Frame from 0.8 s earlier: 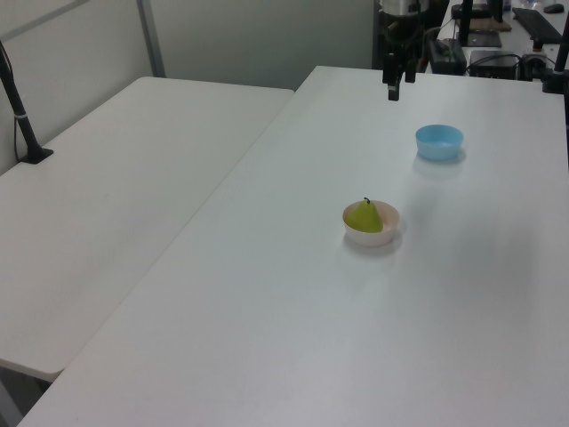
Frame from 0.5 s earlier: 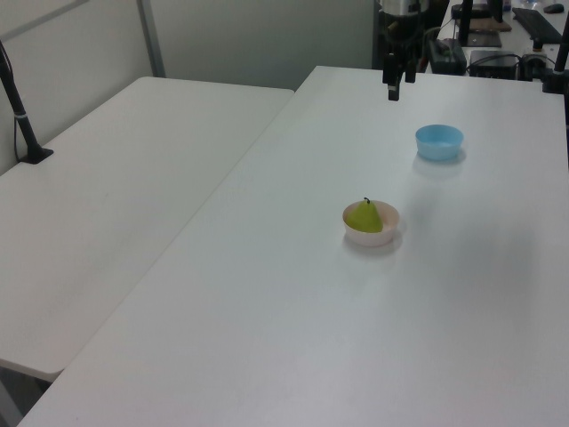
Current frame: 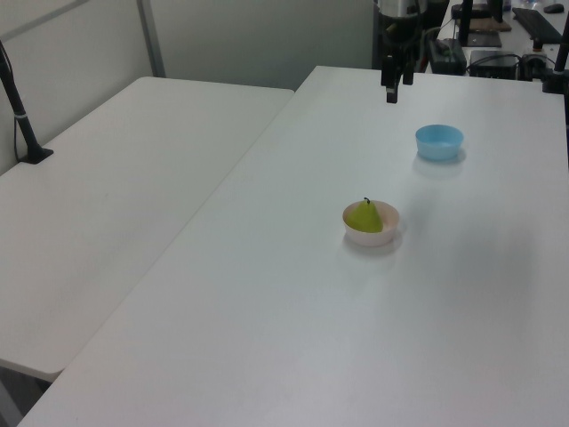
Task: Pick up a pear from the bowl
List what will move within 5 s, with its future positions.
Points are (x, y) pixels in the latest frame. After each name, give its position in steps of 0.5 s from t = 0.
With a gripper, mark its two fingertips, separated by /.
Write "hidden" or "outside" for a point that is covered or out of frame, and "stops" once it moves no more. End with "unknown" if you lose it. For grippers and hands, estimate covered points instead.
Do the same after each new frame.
green pear: (365, 220) (365, 220) (365, 220) (369, 220) (372, 219) (374, 210) (379, 185) (391, 148) (394, 148) (389, 174) (390, 174)
gripper: (407, 86)/(393, 103) (388, 116)/(379, 137) (375, 161)/(370, 184) (367, 201)/(363, 227) (366, 212)/(364, 231) (364, 207)/(362, 224) (373, 175)/(370, 191) (387, 132)/(382, 145) (389, 142)/(383, 155) (383, 161)/(378, 175) (384, 132)/(372, 152)

